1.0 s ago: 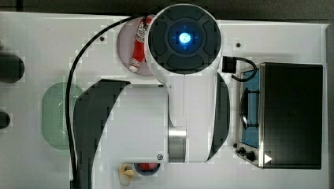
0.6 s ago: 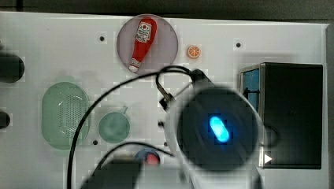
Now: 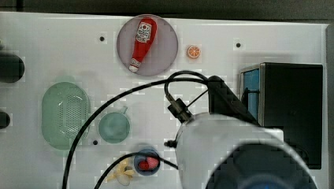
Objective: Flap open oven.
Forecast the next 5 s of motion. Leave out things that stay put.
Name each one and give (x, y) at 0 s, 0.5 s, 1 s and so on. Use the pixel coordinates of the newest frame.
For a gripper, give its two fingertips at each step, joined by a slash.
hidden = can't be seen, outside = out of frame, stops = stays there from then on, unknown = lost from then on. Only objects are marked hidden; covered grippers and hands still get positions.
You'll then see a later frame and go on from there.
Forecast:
blue oven door with black handle: (250, 108) (250, 108) (250, 108) (250, 108) (250, 108) (250, 108) (248, 108) (246, 108) (232, 107) (223, 107) (222, 107)
gripper: (201, 136)/(186, 118) (214, 132)/(205, 122) (260, 134)/(250, 128) (287, 115)/(276, 112) (258, 117)/(249, 116) (258, 111)/(249, 111) (260, 111)/(251, 112) (246, 109)/(238, 109) (220, 106)/(213, 107) (203, 111)/(198, 112) (202, 110)/(197, 111)

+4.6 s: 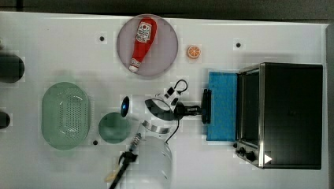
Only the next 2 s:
gripper: (203, 112)/(198, 113) (202, 110)/(197, 111) (194, 103)/(188, 102) (180, 80)/(174, 73) (203, 98)/(198, 87)

